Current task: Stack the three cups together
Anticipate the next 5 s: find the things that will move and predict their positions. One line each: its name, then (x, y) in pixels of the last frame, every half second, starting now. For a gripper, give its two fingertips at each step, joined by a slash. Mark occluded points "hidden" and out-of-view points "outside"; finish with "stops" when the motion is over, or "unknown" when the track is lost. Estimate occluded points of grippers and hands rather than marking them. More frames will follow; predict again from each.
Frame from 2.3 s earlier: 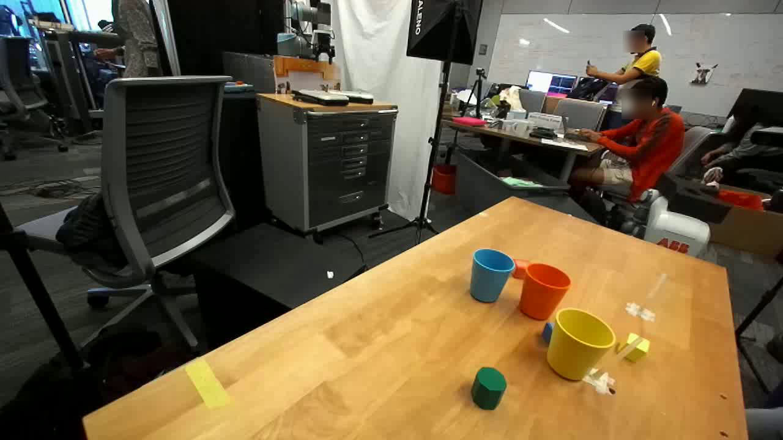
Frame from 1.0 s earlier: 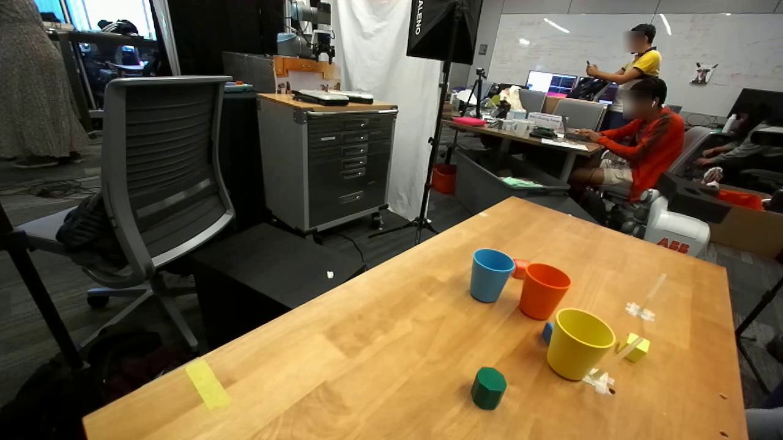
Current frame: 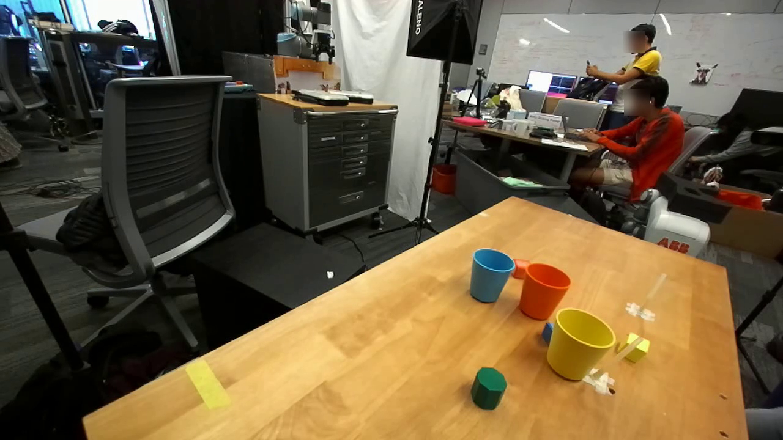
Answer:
gripper: outside outside (759, 223)/(773, 256) (664, 185)/(629, 193) (588, 176)/(537, 184) (549, 210)/(498, 219) (551, 236)/(502, 249) (583, 267)/(536, 282) (593, 281)/(546, 294) (588, 300)/(542, 312) (582, 313)/(537, 325)

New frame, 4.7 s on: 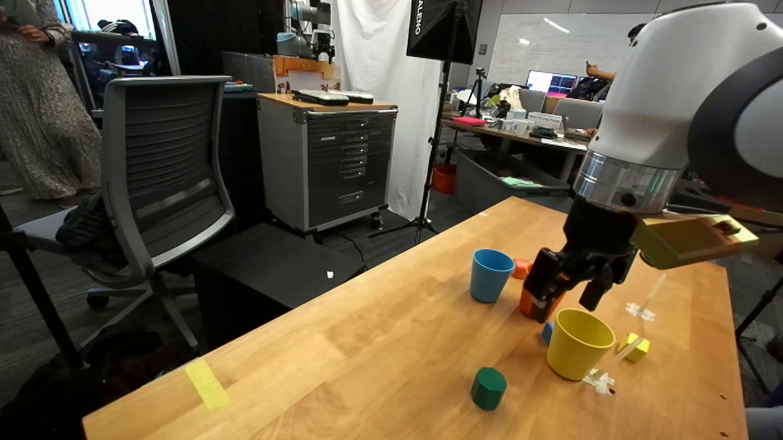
yellow cup: (580, 343) (580, 343) (580, 344) (580, 344) (579, 343) (577, 323) (581, 255) (579, 217) (577, 230) (568, 249) (559, 267)
gripper: (583, 307)/(538, 319) (583, 319)/(538, 331) (583, 330)/(543, 341) (568, 340)/(554, 345) (563, 340)/(560, 340) (559, 325)/(557, 326) (562, 241)/(560, 241) (562, 205)/(560, 205) (561, 223)/(558, 223) (553, 246)/(550, 246) (545, 256)/(542, 256)

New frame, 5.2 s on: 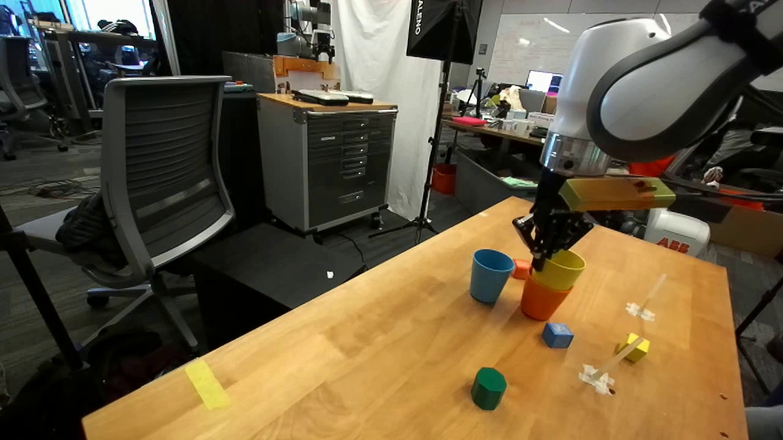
yellow cup: (555, 275) (551, 286) (551, 286) (551, 287) (552, 289) (552, 289) (551, 282) (542, 243) (534, 203) (525, 168) (508, 195)
orange cup: (546, 292) (547, 296) (547, 296) (547, 296) (549, 297) (548, 295) (546, 290) (536, 251) (526, 213) (516, 179) (503, 204)
gripper: (540, 268)/(538, 268) (541, 280)/(527, 282) (552, 276)/(514, 281) (558, 279)/(515, 287) (558, 292)/(528, 299) (536, 291)/(531, 292) (532, 283)/(529, 284) (538, 248)/(535, 249) (534, 185)/(530, 185) (504, 163)/(500, 163) (491, 191)/(487, 190)

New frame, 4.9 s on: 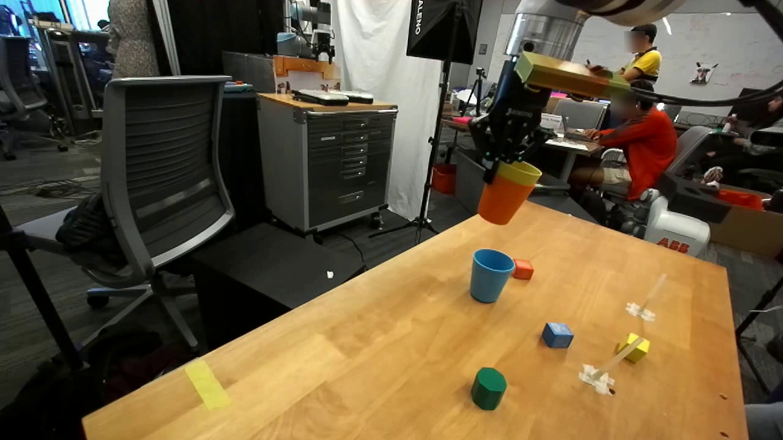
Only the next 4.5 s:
yellow cup: (510, 188) (504, 213) (495, 229) (496, 238) (502, 250) (507, 257) stops
orange cup: (504, 197) (499, 222) (492, 237) (493, 247) (499, 258) (503, 265) stops
gripper: (493, 183)/(489, 182) (486, 211)/(482, 210) (480, 226)/(476, 226) (480, 237)/(477, 237) (485, 245)/(482, 245) (500, 260)/(490, 261) (512, 257)/(477, 258) (499, 235)/(454, 234) (505, 235)/(462, 243) (522, 250)/(484, 265)

